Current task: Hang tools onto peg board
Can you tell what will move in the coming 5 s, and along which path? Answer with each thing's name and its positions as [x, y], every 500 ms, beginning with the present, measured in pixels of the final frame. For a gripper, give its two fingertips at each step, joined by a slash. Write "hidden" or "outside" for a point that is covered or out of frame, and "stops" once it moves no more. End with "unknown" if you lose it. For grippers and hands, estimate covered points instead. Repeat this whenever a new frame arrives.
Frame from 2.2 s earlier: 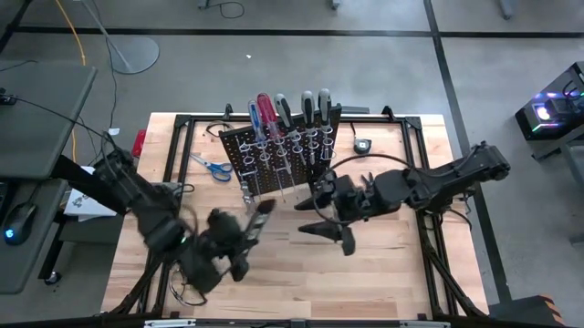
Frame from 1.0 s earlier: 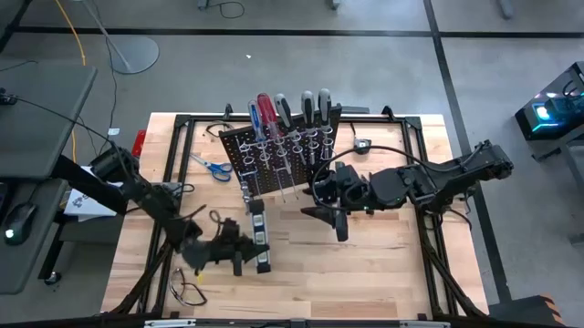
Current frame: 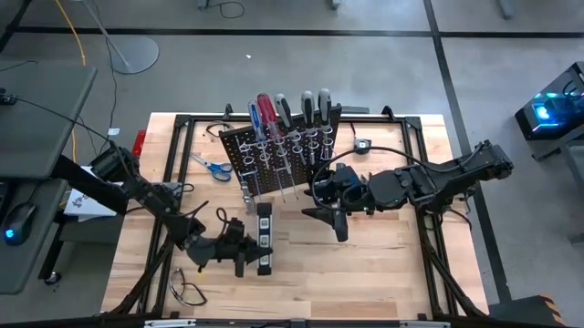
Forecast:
black and silver spirit level: [265, 239] [264, 236] [263, 232] [262, 226] [259, 216] [256, 202] [254, 194] stops
robot's left gripper: [272, 249]/[272, 251] [272, 247]/[272, 248] [271, 241]/[272, 243] [271, 235]/[272, 237] [269, 224]/[270, 226] [258, 204]/[259, 206] [256, 196]/[261, 201] [251, 208]/[257, 218] [235, 242]/[239, 251] [226, 268]/[231, 275] [224, 271]/[229, 278]
robot's right gripper: [302, 210]/[304, 193] [302, 210]/[304, 193] [302, 210]/[305, 194] [302, 210]/[305, 194] [302, 210]/[305, 194] [302, 209]/[305, 194] [302, 210]/[305, 195] [303, 211]/[306, 196] [317, 217]/[323, 205] [355, 225]/[368, 218] [361, 202]/[373, 199]

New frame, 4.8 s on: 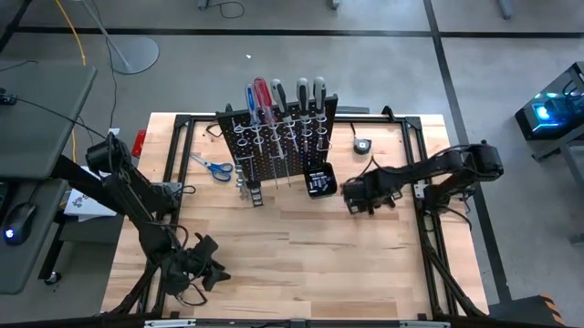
black-handled pliers: [374, 192] [371, 201] [368, 209] [366, 212] [366, 212] [361, 212] [357, 223] [355, 230] stops
robot's left gripper: [224, 271]/[229, 278] [228, 267]/[234, 272] [243, 251]/[247, 253] [243, 231]/[247, 235] [243, 235]/[247, 240] [244, 235]/[248, 240] [244, 235]/[248, 239] [242, 253]/[244, 260] [287, 262]/[288, 263] [345, 240]/[345, 240] [340, 233]/[340, 233]
robot's right gripper: [363, 207]/[376, 203] [366, 203]/[373, 200] [365, 210]/[366, 209] [368, 211]/[368, 211] [370, 199]/[370, 199] [352, 196]/[352, 196] [337, 229]/[337, 229] [359, 222]/[359, 222] [377, 229]/[377, 229] [384, 218]/[384, 218] [383, 216]/[383, 216]

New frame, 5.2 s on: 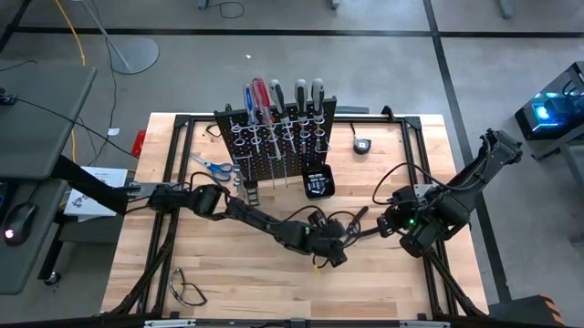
robot's left gripper: [341, 232]/[341, 232] [341, 235]/[341, 235] [337, 242]/[337, 242] [335, 248]/[335, 248] [337, 248]/[337, 248] [337, 248]/[337, 248] [337, 247]/[337, 247] [338, 247]/[338, 247] [336, 239]/[336, 239] [361, 257]/[361, 257] [366, 231]/[366, 231]
robot's right gripper: [382, 215]/[382, 215] [382, 216]/[382, 216] [385, 229]/[385, 229] [378, 231]/[387, 231] [367, 220]/[381, 225] [359, 212]/[372, 218] [360, 226]/[374, 231] [370, 228]/[372, 229] [373, 228]/[373, 228] [392, 229]/[392, 229] [392, 227]/[392, 227]

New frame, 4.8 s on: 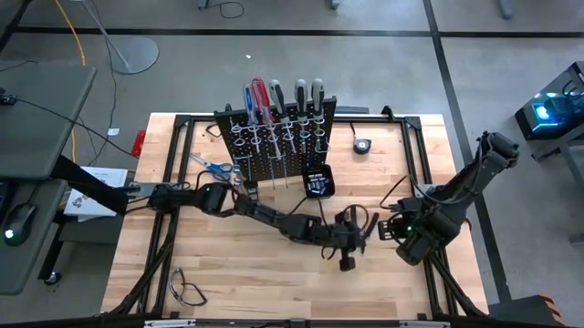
black-handled pliers: [363, 229] [363, 229] [363, 230] [362, 236] [361, 240] [361, 241] [363, 243] [368, 254] [376, 230] stops
robot's left gripper: [366, 243]/[366, 243] [364, 250]/[364, 250] [353, 250]/[353, 250] [347, 254]/[347, 254] [345, 262]/[345, 262] [346, 262]/[346, 262] [348, 256]/[348, 256] [351, 254]/[351, 254] [337, 255]/[337, 255] [363, 226]/[363, 226] [358, 220]/[358, 220]
robot's right gripper: [392, 227]/[392, 227] [393, 225]/[393, 225] [393, 226]/[393, 226] [392, 227]/[392, 227] [380, 236]/[383, 236] [365, 225]/[379, 229] [373, 241]/[382, 244] [376, 243]/[378, 243] [387, 223]/[387, 223] [387, 223]/[387, 223] [393, 217]/[393, 217]

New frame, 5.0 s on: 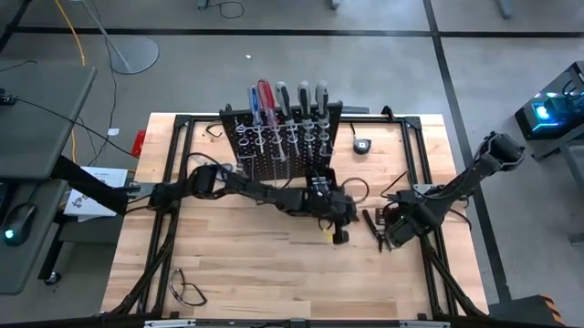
black-handled pliers: [377, 229] [377, 229] [367, 240] [355, 252] [346, 262] [344, 264] [334, 265] [307, 260] [298, 263] stops
robot's left gripper: [358, 220]/[358, 220] [363, 227]/[363, 227] [331, 255]/[331, 255] [305, 284]/[305, 284] [333, 279]/[333, 279] [333, 281]/[333, 281] [309, 279]/[309, 279] [288, 274]/[288, 274] [284, 277]/[284, 277] [281, 287]/[281, 287] [280, 286]/[280, 286]
robot's right gripper: [393, 217]/[393, 217] [394, 214]/[394, 214] [372, 220]/[372, 220] [321, 251]/[321, 251] [355, 232]/[355, 232] [369, 273]/[369, 273] [341, 282]/[341, 282] [329, 274]/[329, 274] [309, 238]/[309, 238] [313, 248]/[313, 248] [312, 247]/[312, 247]

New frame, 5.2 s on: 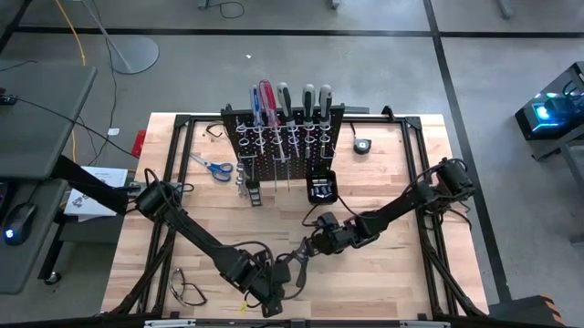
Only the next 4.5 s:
black-handled pliers: [297, 262] [297, 261] [293, 263] [293, 263] [293, 263] [293, 263] [292, 263] [292, 262] [291, 254] [290, 246]
robot's left gripper: [281, 286]/[281, 286] [281, 286]/[281, 286] [266, 271]/[266, 271] [270, 276]/[272, 281] [272, 257]/[276, 275] [269, 260]/[276, 277] [263, 259]/[269, 270] [264, 267]/[266, 270] [263, 263]/[264, 266] [262, 250]/[264, 253]
robot's right gripper: [311, 245]/[311, 245] [312, 242]/[312, 242] [313, 251]/[313, 251] [311, 250]/[311, 250] [311, 250]/[311, 250] [310, 249]/[310, 249] [310, 248]/[310, 248] [311, 248]/[311, 248] [318, 242]/[318, 242] [333, 252]/[333, 249]

